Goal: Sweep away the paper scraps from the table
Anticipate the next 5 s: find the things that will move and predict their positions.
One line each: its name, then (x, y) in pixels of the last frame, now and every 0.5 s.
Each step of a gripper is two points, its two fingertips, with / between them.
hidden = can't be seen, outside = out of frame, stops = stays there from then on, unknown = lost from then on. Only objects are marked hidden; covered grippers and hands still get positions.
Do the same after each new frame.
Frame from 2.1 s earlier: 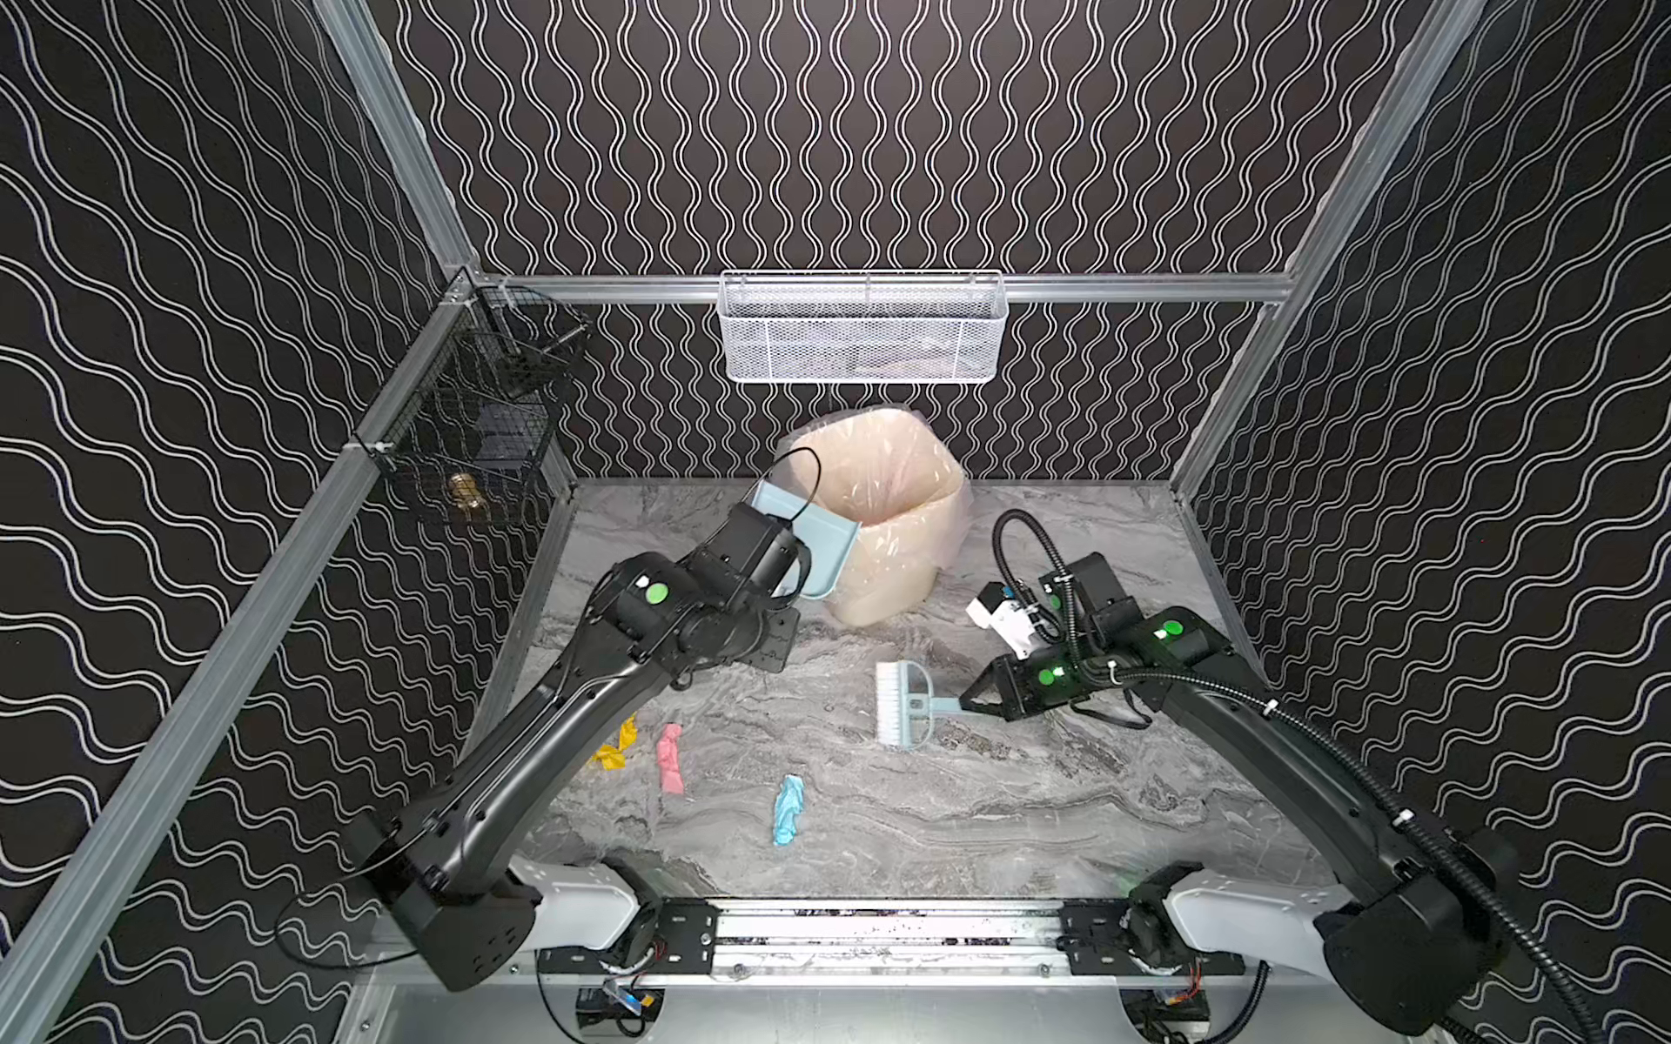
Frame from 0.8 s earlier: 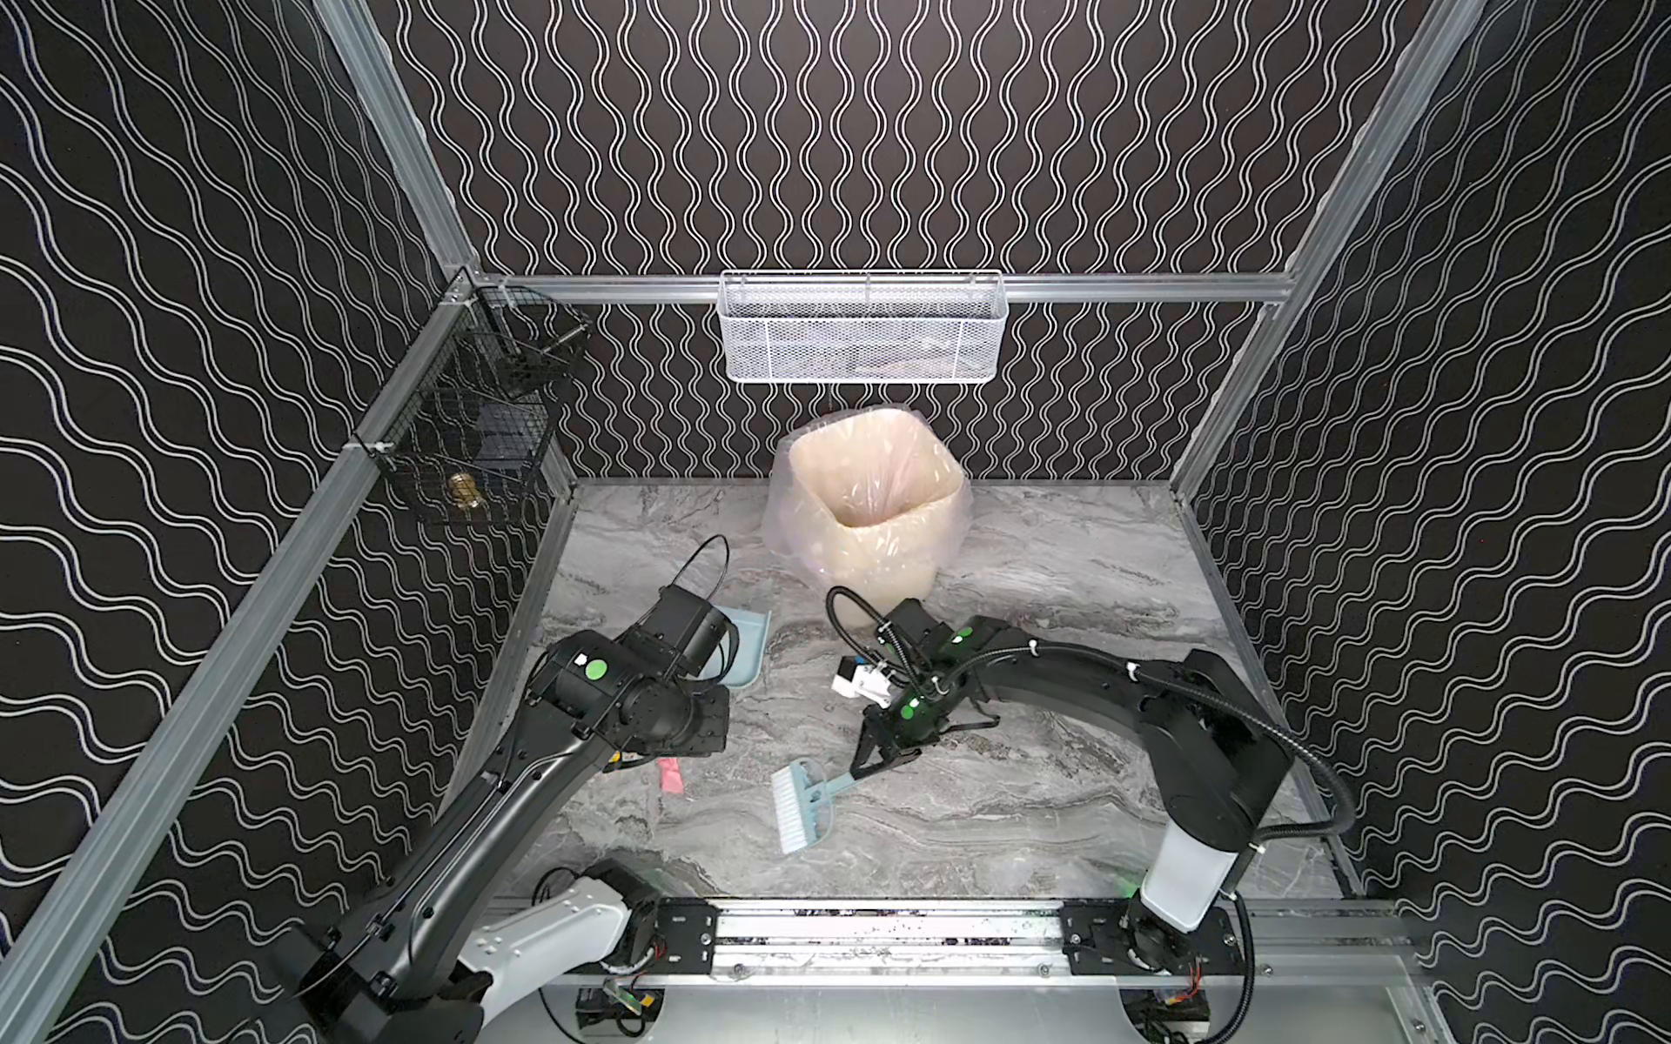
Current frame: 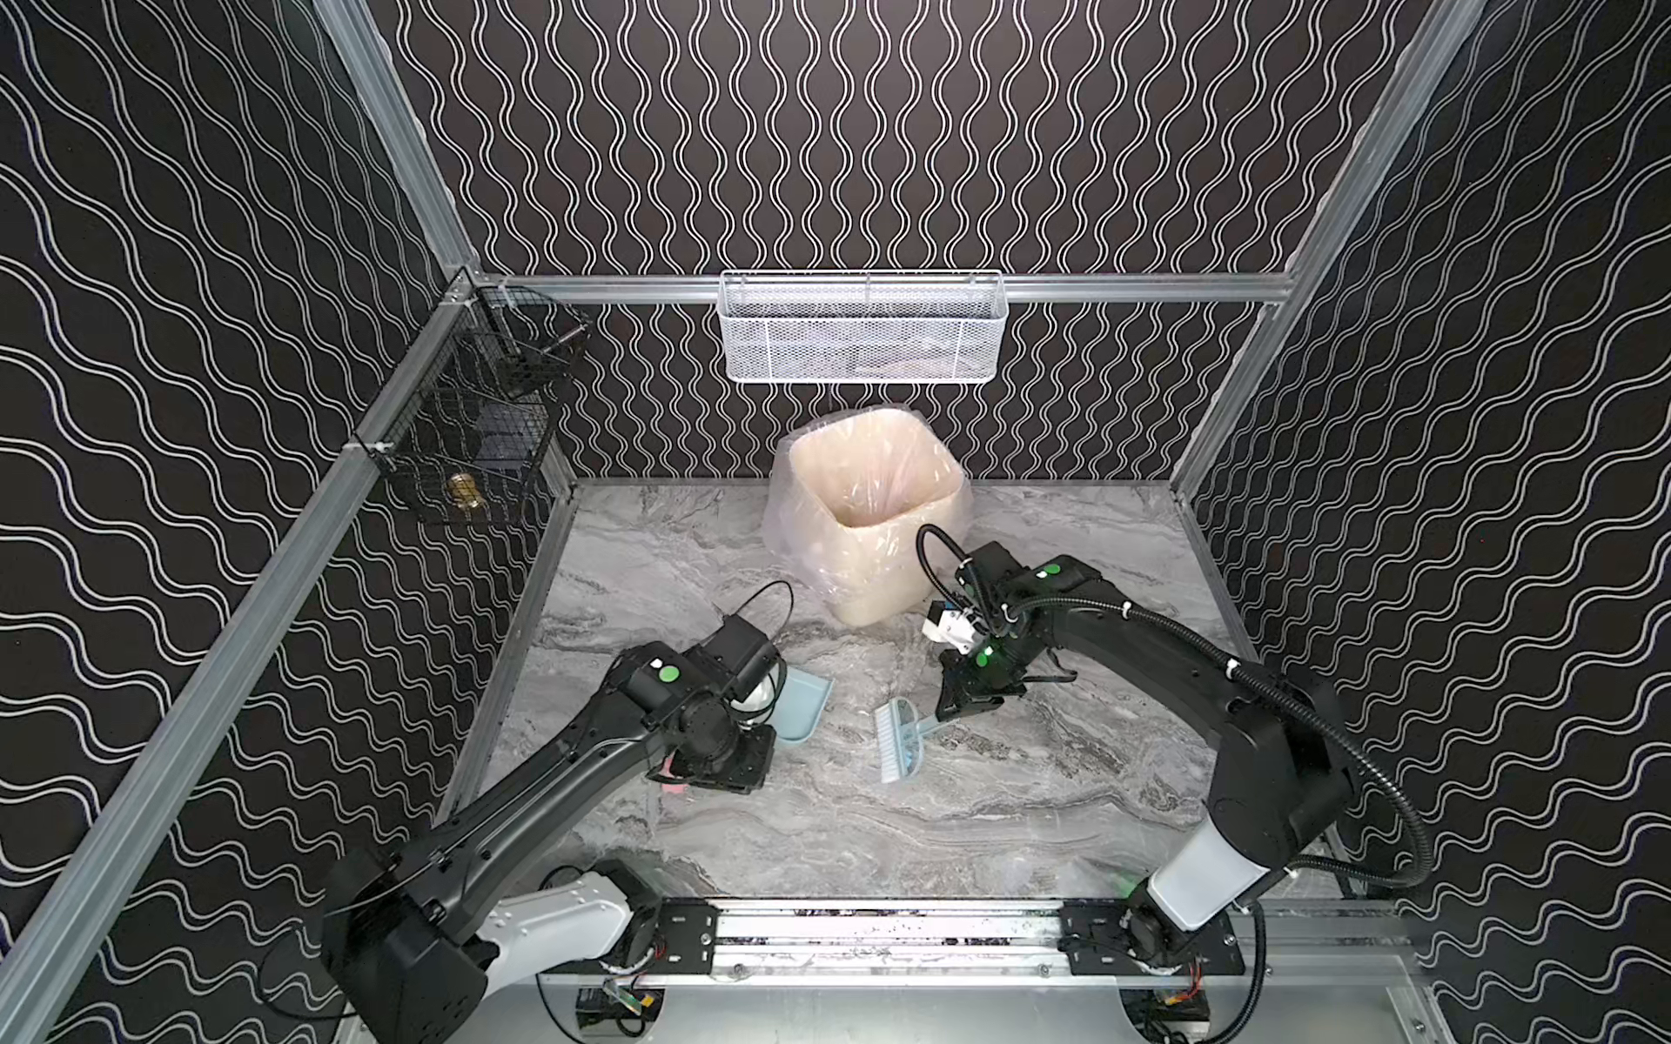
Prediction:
light blue dustpan: (786, 705) (820, 736) (859, 765) (868, 776) (874, 780) (870, 770) (867, 709) (835, 596) (815, 499) (806, 472) (817, 451)
light blue hand brush: (906, 736) (943, 694) (961, 668) (946, 685) (916, 719) (917, 720) (965, 661) (983, 645) (984, 649) (991, 660) (991, 677)
blue paper scrap: (903, 741) (903, 736) (903, 736) (903, 736) (890, 758) (871, 775) (863, 715) (830, 599) (812, 503) (803, 479) hidden
robot's left gripper: (743, 780)/(759, 782) (768, 796)/(783, 802) (790, 818)/(803, 827) (808, 835)/(821, 844) (816, 839)/(829, 847) (814, 833)/(827, 841) (812, 785)/(826, 793) (794, 680)/(811, 684) (780, 569)/(796, 571) (768, 538)/(783, 540) (780, 525)/(795, 531)
robot's right gripper: (937, 710)/(939, 709) (976, 673)/(979, 673) (984, 647)/(987, 647) (966, 662)/(968, 661) (932, 691)/(935, 690) (932, 711)/(935, 709) (1002, 636)/(1005, 636) (1021, 631)/(1023, 632) (1028, 639)/(1030, 639) (1033, 652)/(1035, 652) (1034, 663)/(1036, 663)

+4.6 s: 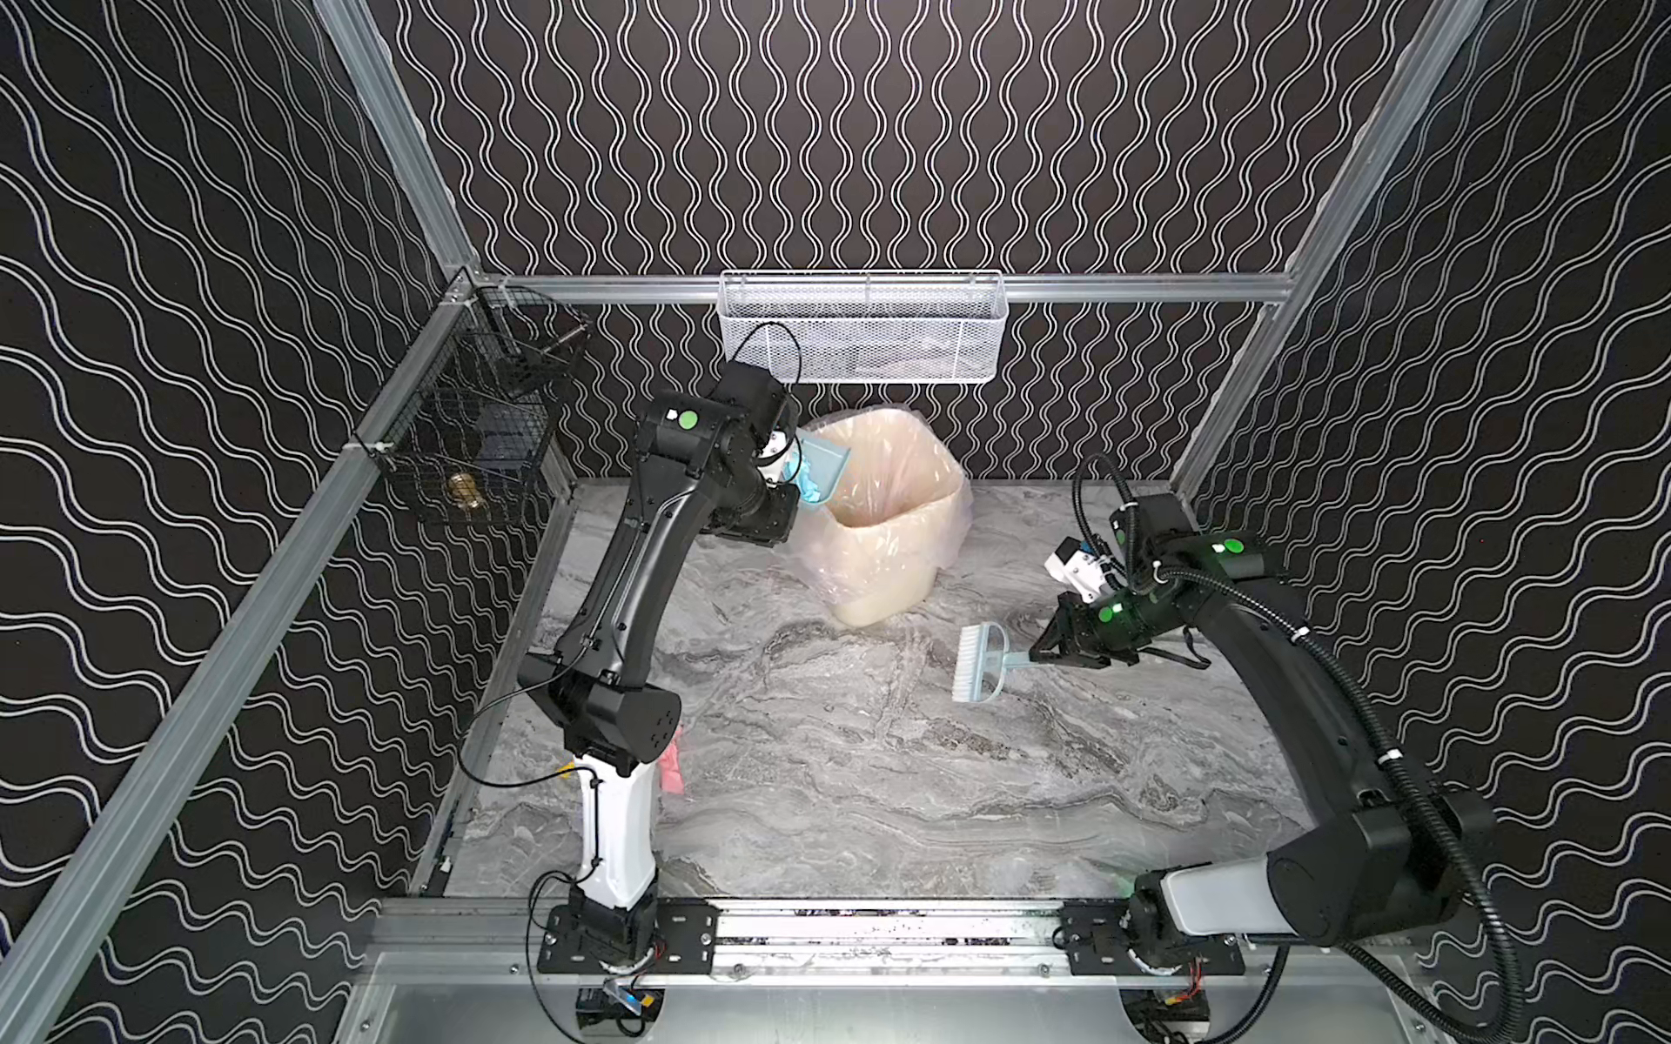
light blue dustpan: (804, 470) (820, 446) (839, 438) (855, 460) (850, 458) (807, 441) (758, 521) (708, 602) (686, 654) (705, 666) (774, 714)
light blue hand brush: (992, 663) (990, 681) (990, 693) (990, 697) (984, 701) (943, 707) (845, 727) (748, 747) (709, 760) (757, 762) (858, 737)
pink paper scrap: (671, 757) hidden hidden hidden hidden (671, 757) hidden hidden hidden (765, 765) (845, 760)
robot's left gripper: (764, 535)/(779, 538) (782, 519)/(797, 527) (785, 509)/(797, 520) (794, 499)/(800, 512) (795, 482)/(800, 496) (744, 524)/(758, 536) (688, 664)/(707, 670) (663, 730)/(683, 733) (664, 747)/(683, 749) (681, 758)/(700, 760) (737, 796)/(754, 801)
robot's right gripper: (1033, 653)/(1035, 654) (1033, 669)/(1035, 669) (1032, 686)/(1035, 686) (1033, 688)/(1035, 688) (1034, 692)/(1036, 692) (983, 699)/(985, 699) (875, 728)/(876, 727) (757, 739)/(758, 738) (727, 738)/(729, 738) (808, 739)/(810, 739) (926, 731)/(928, 731)

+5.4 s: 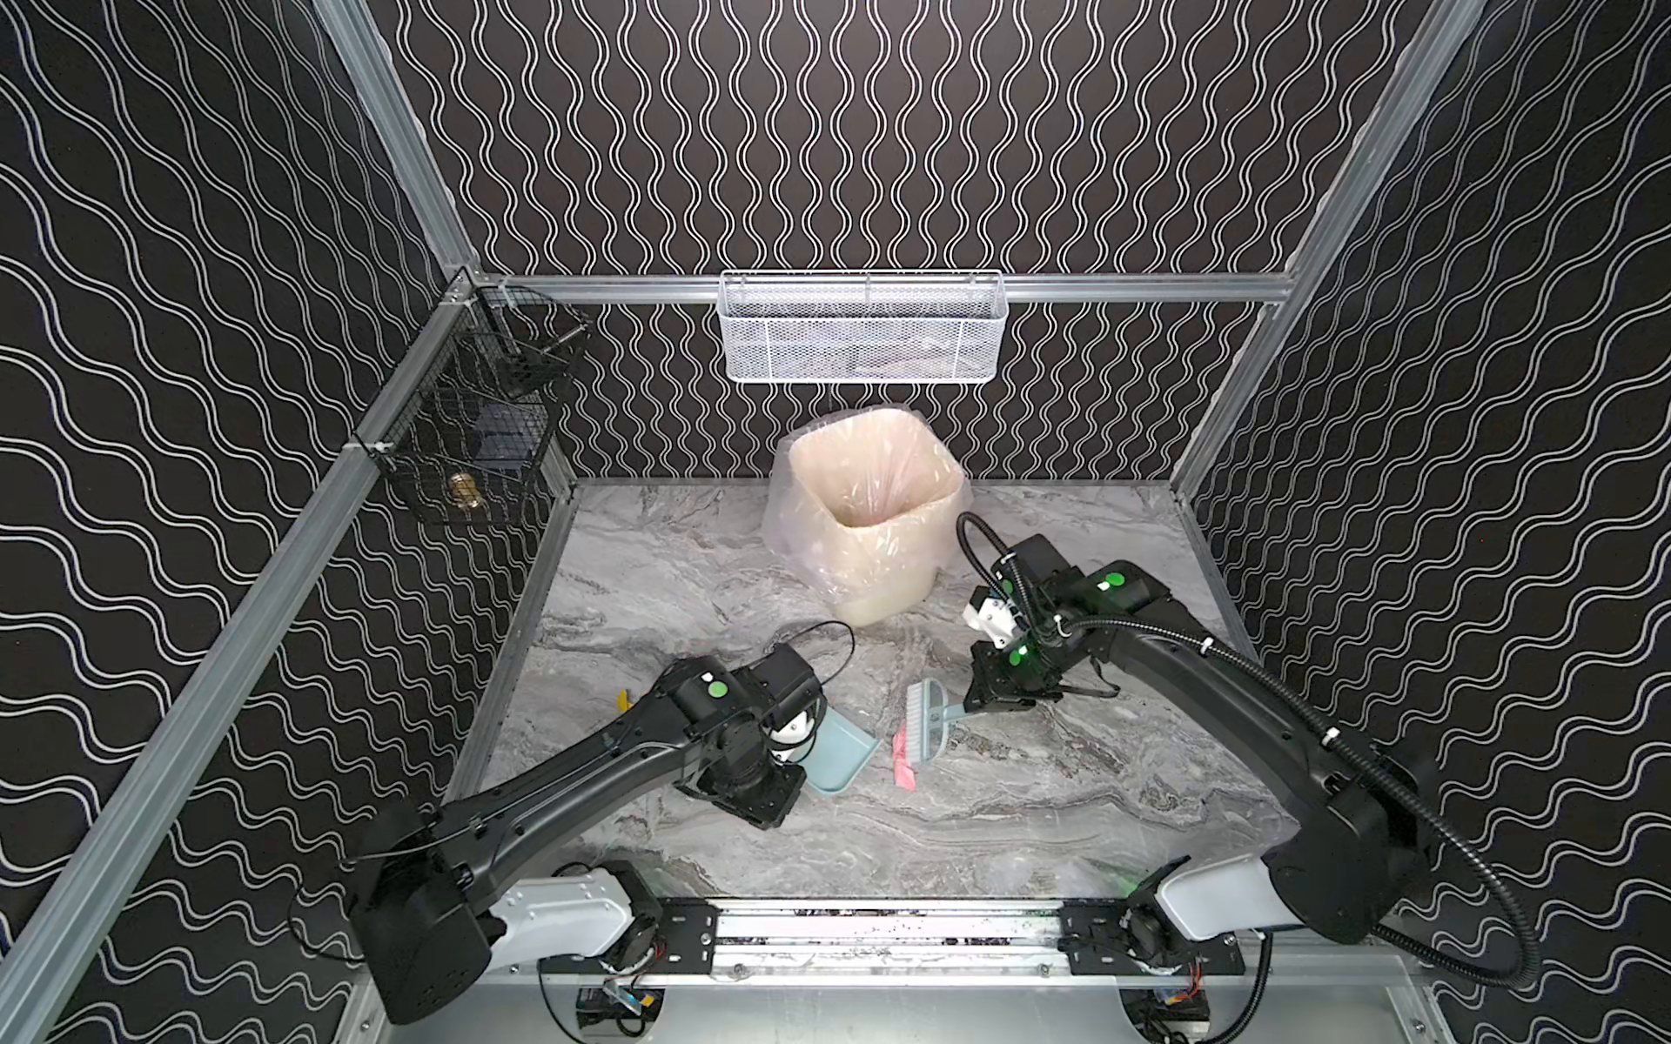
light blue dustpan: (825, 749) (848, 784) (863, 795) (869, 796) (869, 791) (869, 760) (858, 694) (843, 618) (827, 544) (821, 492) (834, 473)
light blue hand brush: (932, 718) (961, 698) (946, 707) (926, 732) (895, 758) (942, 695) (976, 663) (992, 658) (996, 663) (999, 677) (1000, 692)
pink paper scrap: (903, 757) (903, 754) (903, 754) (899, 766) (862, 787) (861, 760) (849, 694) (832, 620) (815, 548) (811, 498) (826, 481)
robot's left gripper: (767, 815)/(781, 822) (783, 836)/(795, 846) (795, 843)/(807, 853) (798, 843)/(810, 853) (800, 839)/(812, 848) (806, 819)/(818, 828) (794, 766)/(809, 775) (774, 698)/(790, 704) (757, 612)/(773, 615) (775, 563)/(791, 566) (778, 526)/(793, 532)
robot's right gripper: (966, 701)/(968, 701) (981, 676)/(983, 675) (959, 684)/(962, 683) (940, 714)/(942, 712) (909, 732)/(912, 731) (969, 680)/(972, 680) (1019, 653)/(1021, 653) (1034, 651)/(1036, 651) (1039, 659)/(1042, 659) (1039, 669)/(1042, 669) (1039, 685)/(1041, 685)

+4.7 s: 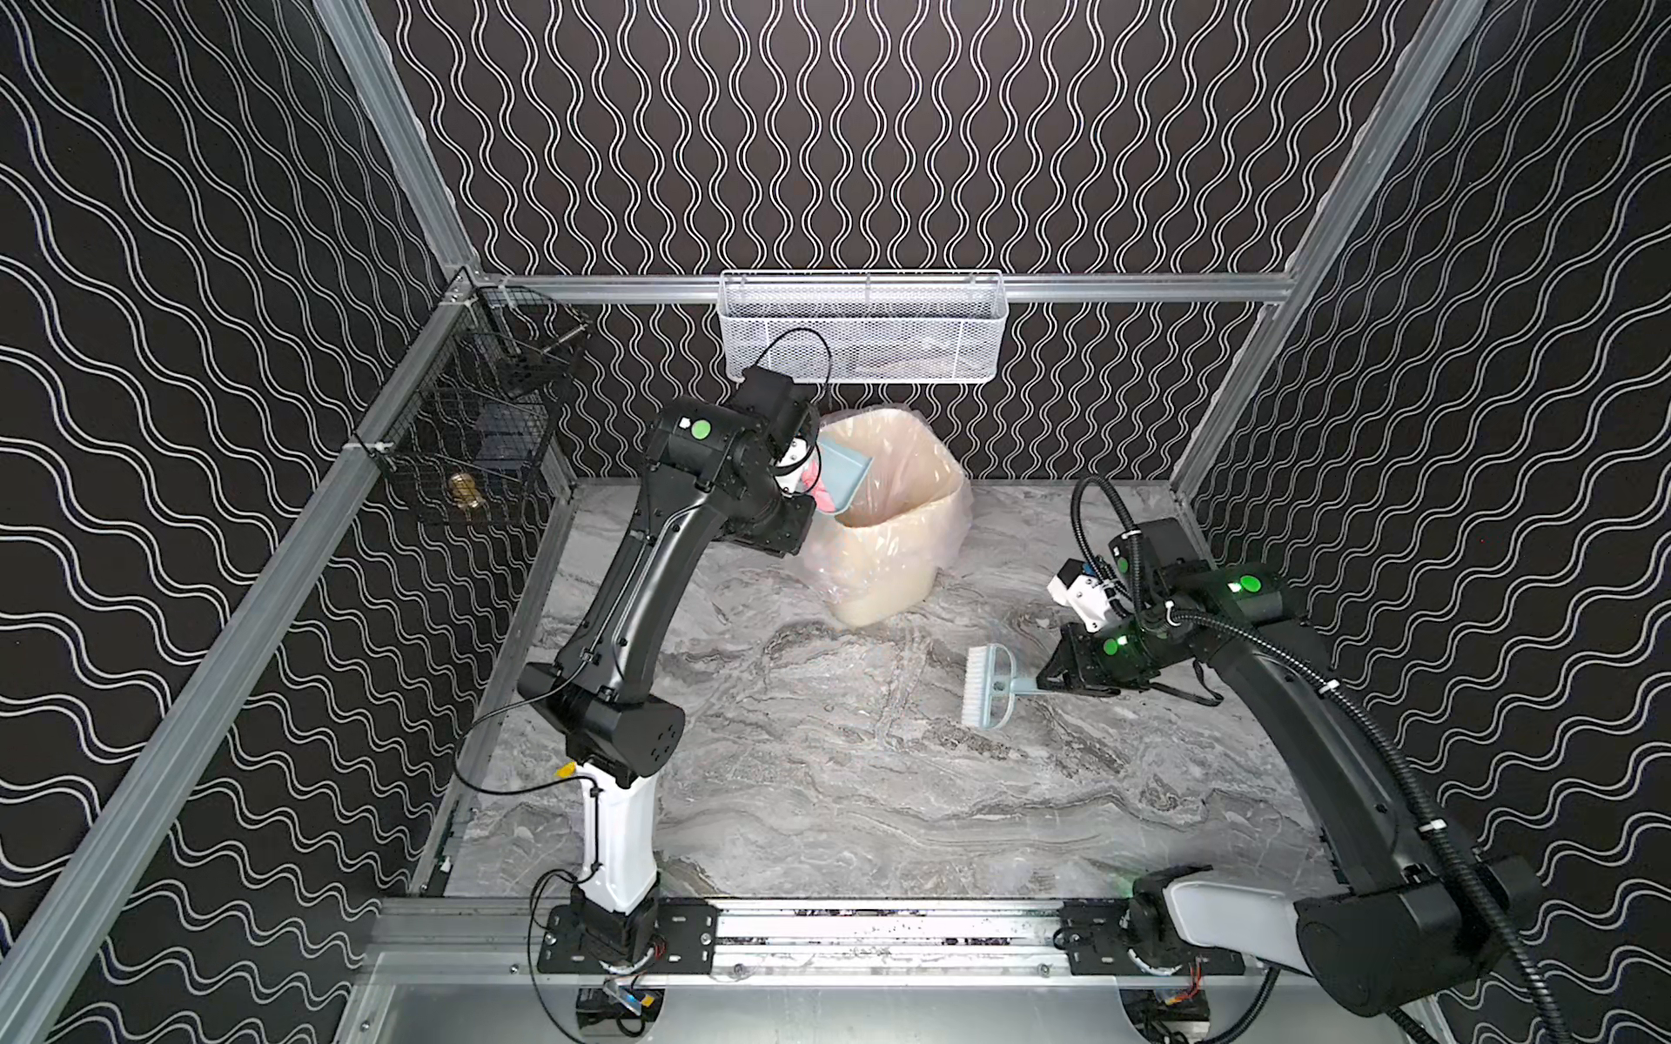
light blue dustpan: (822, 478) (843, 470) (834, 444) (838, 446) (849, 465) (820, 438) (721, 499) (702, 535) (713, 536) (713, 542) (716, 549)
light blue hand brush: (1000, 686) (1000, 697) (998, 708) (995, 713) (995, 710) (966, 699) (809, 728) (647, 763) (593, 763) (620, 756) (703, 743)
large yellow paper scrap: (593, 760) (593, 760) (593, 760) (593, 760) (593, 760) hidden (593, 760) (593, 760) (597, 758) (638, 750) (731, 744)
small yellow paper scrap: hidden hidden hidden hidden hidden hidden (627, 715) (627, 715) (627, 715) (644, 711) (691, 697)
robot's left gripper: (774, 540)/(789, 544) (781, 524)/(795, 532) (770, 508)/(782, 519) (772, 507)/(781, 520) (779, 508)/(785, 523) (764, 520)/(778, 532) (686, 602)/(706, 607) (675, 635)/(694, 637) (681, 630)/(700, 632) (686, 636)/(704, 638) (691, 645)/(708, 646)
robot's right gripper: (1039, 680)/(1041, 680) (1039, 689)/(1041, 690) (1037, 702)/(1039, 702) (1034, 704)/(1036, 704) (1034, 704)/(1036, 704) (1008, 698)/(1010, 697) (856, 717)/(857, 716) (695, 743)/(696, 742) (634, 734)/(636, 733) (671, 731)/(672, 731) (780, 733)/(781, 733)

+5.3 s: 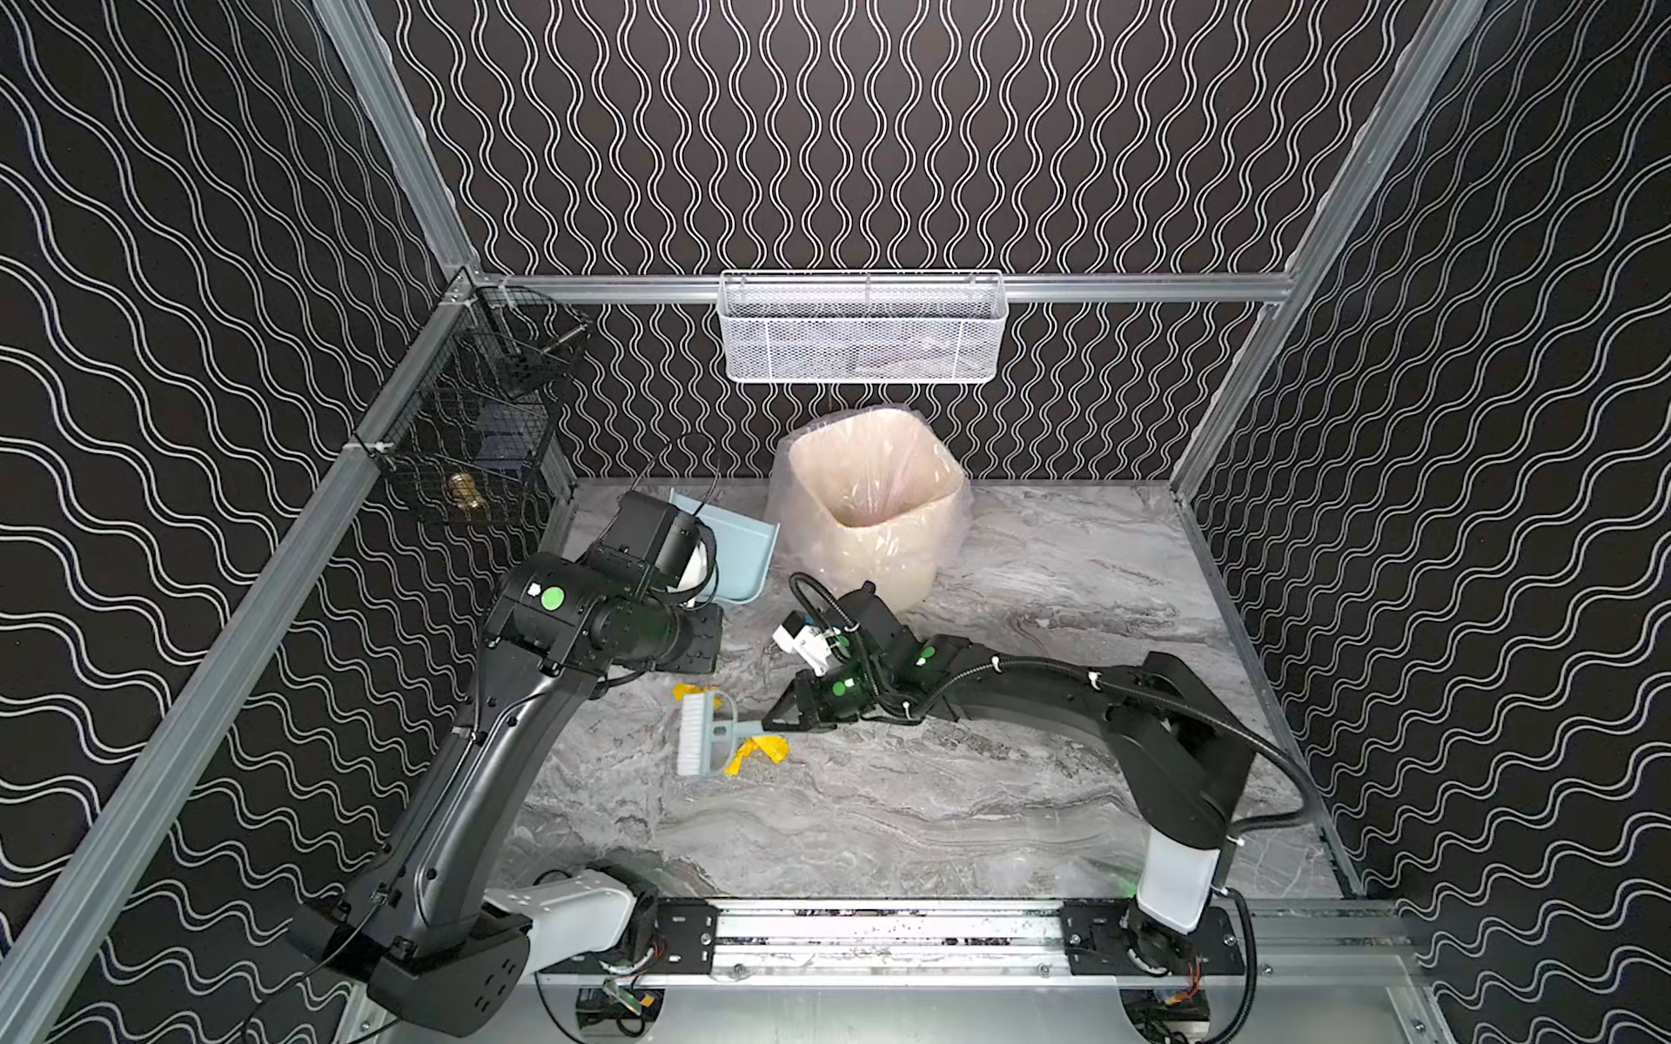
light blue dustpan: (718, 551) (726, 559) (743, 595) (780, 652) (832, 721) (843, 761) (853, 801) (861, 824) (865, 820) (868, 814) (864, 791)
light blue hand brush: (715, 731) (684, 676) (769, 725) (861, 739) (916, 720) (941, 720) (967, 720) (974, 726) (949, 740) (913, 758) (922, 733)
large yellow paper scrap: (757, 752) (757, 752) (785, 757) (877, 777) (916, 775) (916, 775) (916, 775) (916, 775) (905, 776) (878, 779) (872, 749)
small yellow paper scrap: (697, 694) (700, 697) (753, 721) (843, 729) (896, 698) (900, 689) (904, 681) stops
robot's left gripper: (690, 643)/(708, 644) (695, 646)/(712, 648) (709, 676)/(725, 678) (740, 732)/(755, 734) (778, 796)/(792, 802) (784, 837)/(797, 845) (786, 867)/(798, 877) (793, 873)/(805, 883) (796, 871)/(808, 881) (804, 864)/(816, 874) (803, 844)/(815, 853)
robot's right gripper: (766, 713)/(767, 712) (736, 664)/(737, 664) (815, 716)/(817, 716) (908, 725)/(910, 725) (951, 692)/(954, 692) (993, 693)/(995, 693) (1006, 703)/(1009, 703) (992, 707)/(994, 706) (962, 726)/(965, 725) (918, 741)/(920, 739) (952, 716)/(954, 715)

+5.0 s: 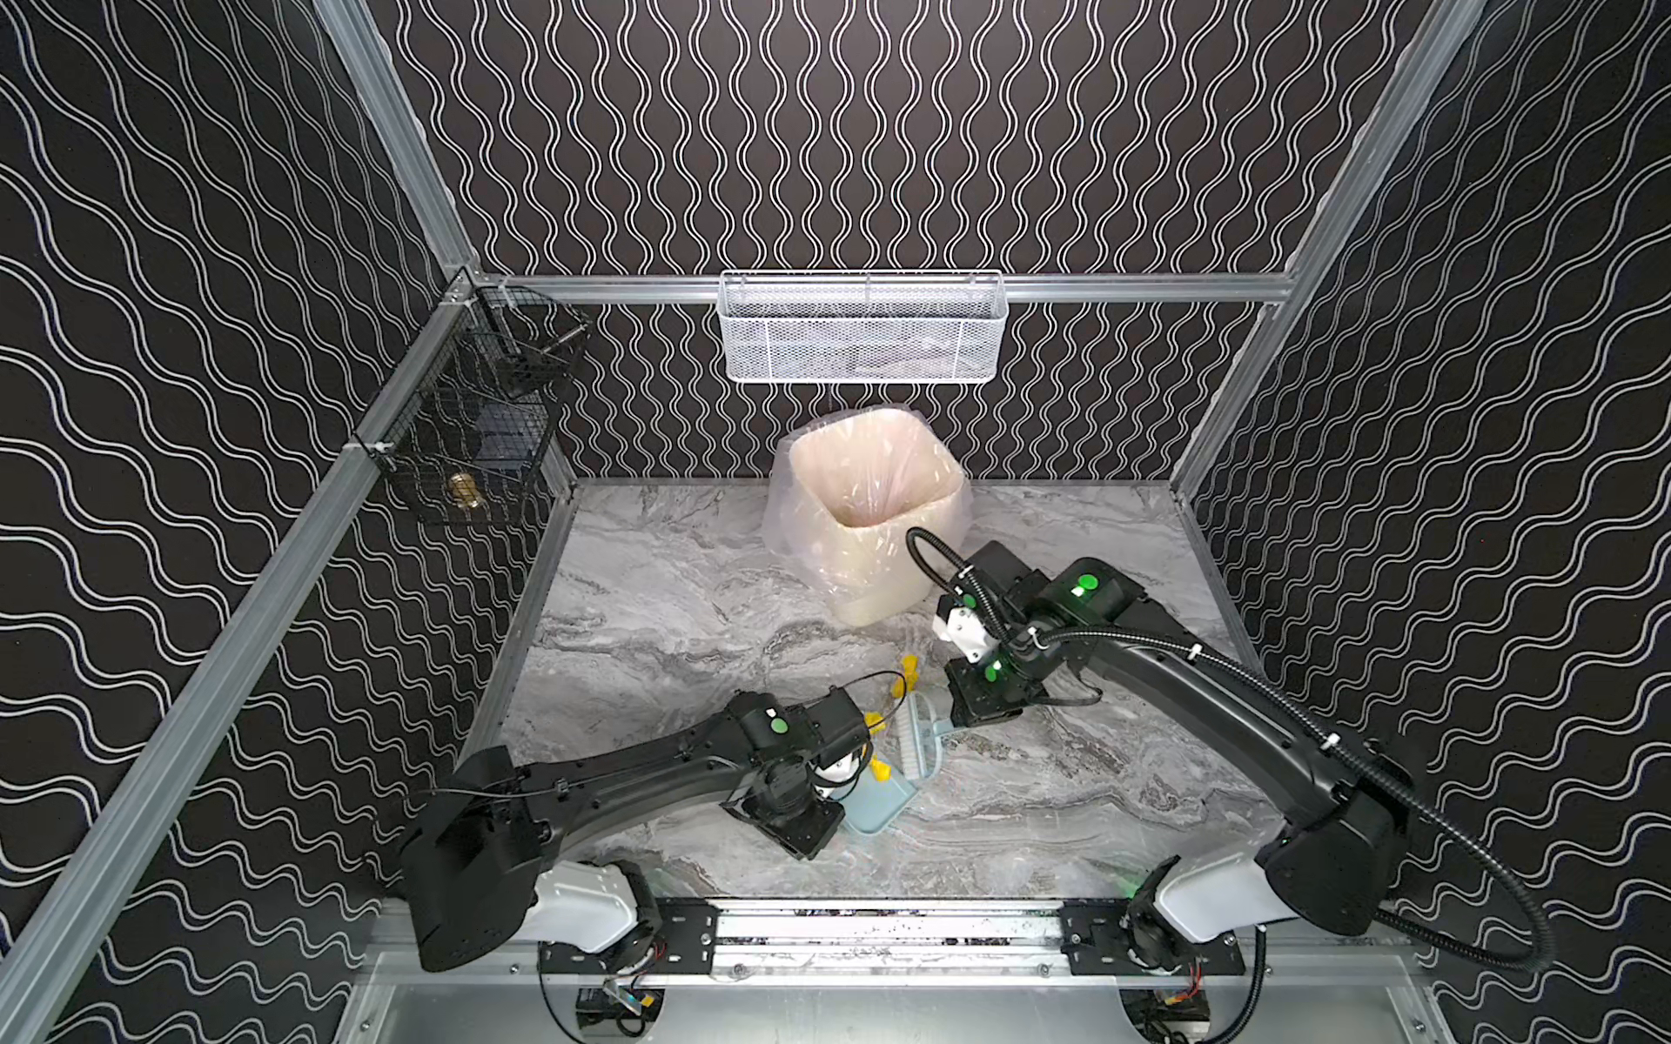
light blue dustpan: (864, 791) (864, 793) (859, 786) (859, 778) (859, 778) (854, 788) (850, 781) (838, 749) (812, 671) (789, 591) (783, 538)
light blue hand brush: (922, 733) (950, 686) (948, 720) (914, 736) (898, 673) (882, 689) (868, 745) (902, 701) (949, 667) (988, 639) (990, 639)
large yellow paper scrap: (872, 749) (890, 731) (890, 731) (869, 720) (869, 720) (867, 723) (832, 785) (823, 756) (803, 684) (783, 608) (776, 553)
robot's left gripper: (803, 844)/(815, 853) (804, 851)/(817, 860) (802, 846)/(816, 853) (803, 837)/(816, 843) (802, 841)/(815, 846) (798, 852)/(812, 857) (793, 846)/(807, 851) (792, 823)/(806, 829) (789, 758)/(804, 763) (748, 677)/(764, 680) (756, 589)/(770, 592)
robot's right gripper: (952, 716)/(954, 715) (972, 672)/(975, 672) (963, 703)/(966, 702) (932, 717)/(934, 715) (911, 653)/(913, 651) (898, 665)/(900, 663) (875, 721)/(877, 719) (931, 671)/(933, 670) (999, 646)/(1002, 645) (1030, 636)/(1032, 636) (1032, 639)/(1035, 639)

